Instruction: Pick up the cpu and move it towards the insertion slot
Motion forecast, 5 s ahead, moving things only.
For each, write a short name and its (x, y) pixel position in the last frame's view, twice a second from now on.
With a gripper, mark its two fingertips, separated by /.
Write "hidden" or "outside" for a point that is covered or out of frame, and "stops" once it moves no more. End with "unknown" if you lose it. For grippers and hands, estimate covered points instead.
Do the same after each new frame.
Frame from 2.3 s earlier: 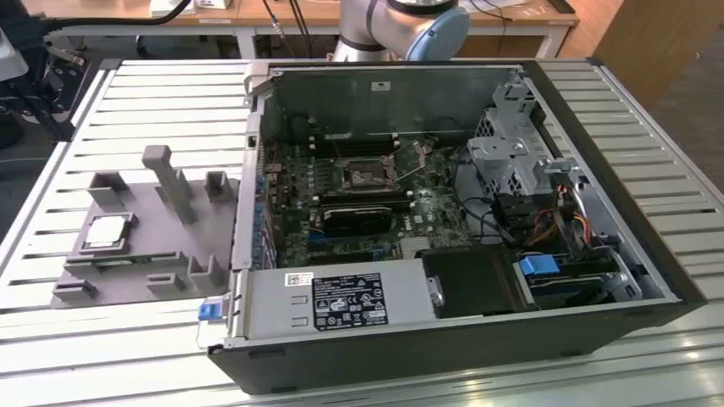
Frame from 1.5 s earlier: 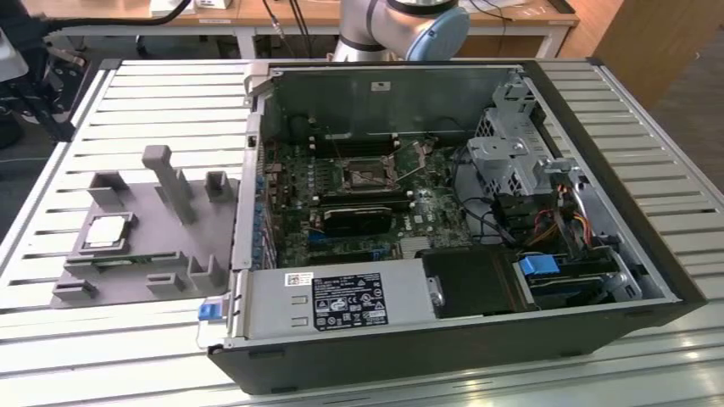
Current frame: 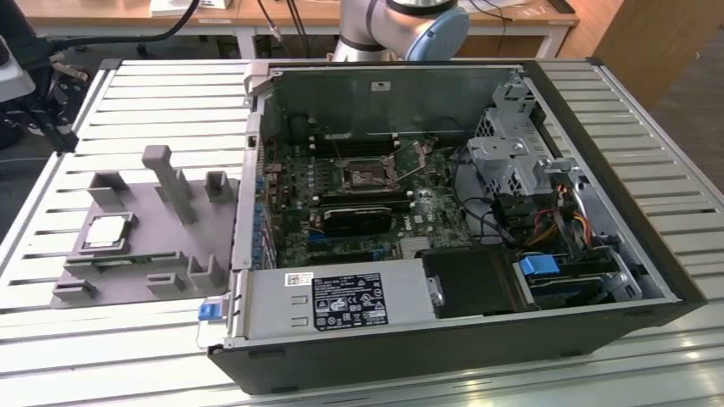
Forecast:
gripper: (75, 151)/(75, 151) (76, 155)/(76, 155) (77, 159)/(77, 159) (80, 164)/(80, 164) (83, 169)/(82, 169) (83, 174)/(83, 174) (83, 179)/(83, 179) (84, 183)/(84, 183) (85, 187)/(84, 187) (84, 192)/(84, 192) (83, 197)/(83, 197)

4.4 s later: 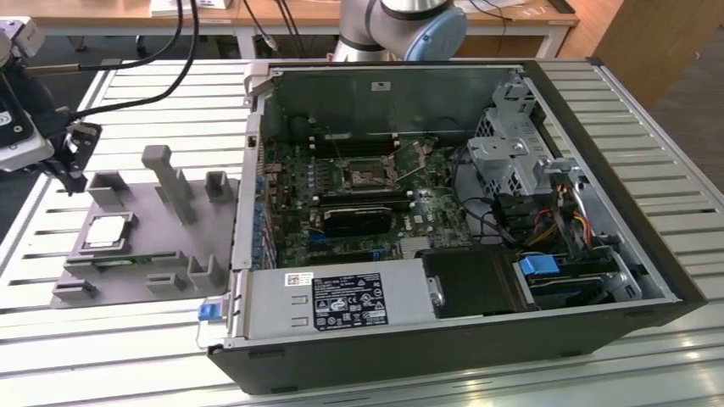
gripper: (84, 191)/(84, 191) (83, 196)/(83, 196) (82, 200)/(81, 200) (84, 205)/(84, 205) (87, 210)/(87, 210) (93, 216)/(93, 216) (99, 223)/(99, 223) (106, 229)/(106, 229) (110, 233)/(109, 233) stops

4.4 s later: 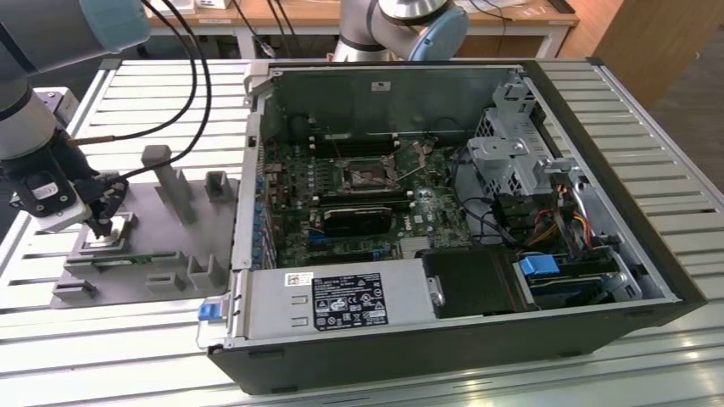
gripper: (110, 234)/(110, 234) (111, 234)/(110, 234) (118, 234)/(103, 235) (124, 232)/(96, 235) (129, 231)/(89, 235) stops

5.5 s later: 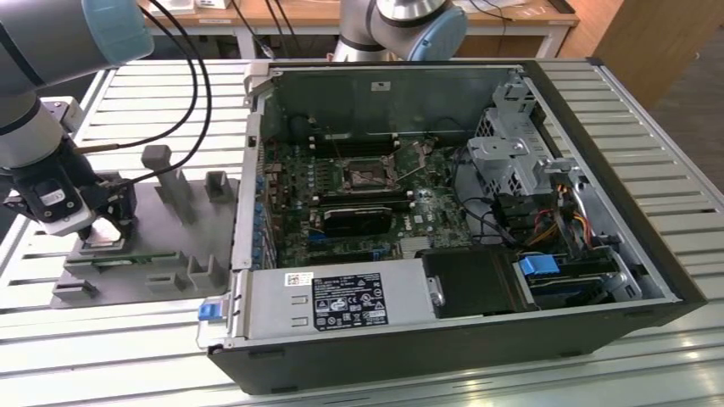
square silver CPU: (105, 231) (104, 230) (100, 225) (95, 220) (90, 216) (86, 211) (82, 206) (78, 201) (74, 196) (70, 191) (65, 185)
gripper: (129, 235)/(96, 238) (129, 235)/(96, 237) (126, 231)/(92, 233) (122, 226)/(88, 229) (118, 221)/(83, 224) (115, 217)/(80, 220) (112, 213)/(76, 216) (108, 208)/(72, 211) (104, 204)/(67, 206) (101, 199)/(63, 202) (96, 193)/(58, 196)

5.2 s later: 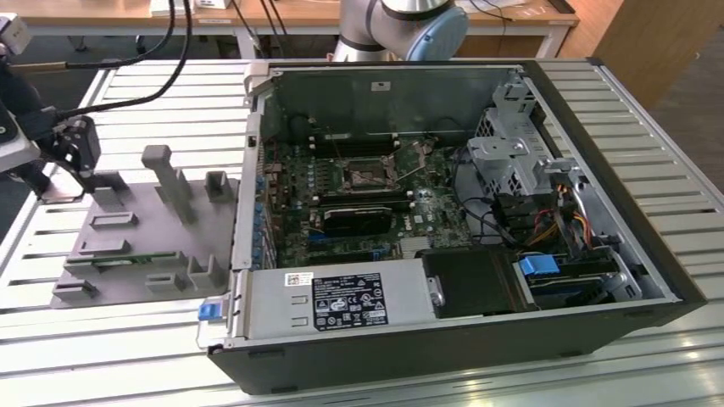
square silver CPU: (63, 183) (58, 178) (54, 174) (49, 170) (43, 164) (37, 158) (31, 152) (24, 144) (17, 136) (11, 129) (6, 122)
gripper: (95, 191)/(56, 194) (91, 186)/(51, 189) (87, 181)/(47, 183) (83, 175)/(42, 178) (79, 170)/(37, 173) (74, 164)/(31, 166) (68, 157)/(25, 159) (63, 149)/(19, 152) (57, 142)/(12, 145) (52, 135)/(6, 138) (46, 127)/outside

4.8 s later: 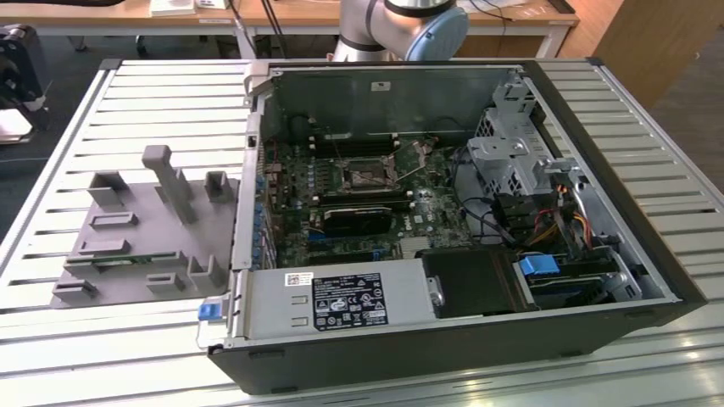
square silver CPU: (7, 124) (4, 117) (1, 110) (0, 109) (2, 109) (9, 109) (17, 109) (26, 109) (35, 109) (45, 108) (56, 108)
gripper: (49, 130)/(2, 133) (43, 123)/outside (37, 116)/outside (37, 115)/outside (43, 115)/outside (51, 115)/(3, 118) (59, 115)/(11, 117) (68, 114)/(20, 117) (76, 114)/(28, 117) (85, 114)/(37, 116) (95, 113)/(48, 116)

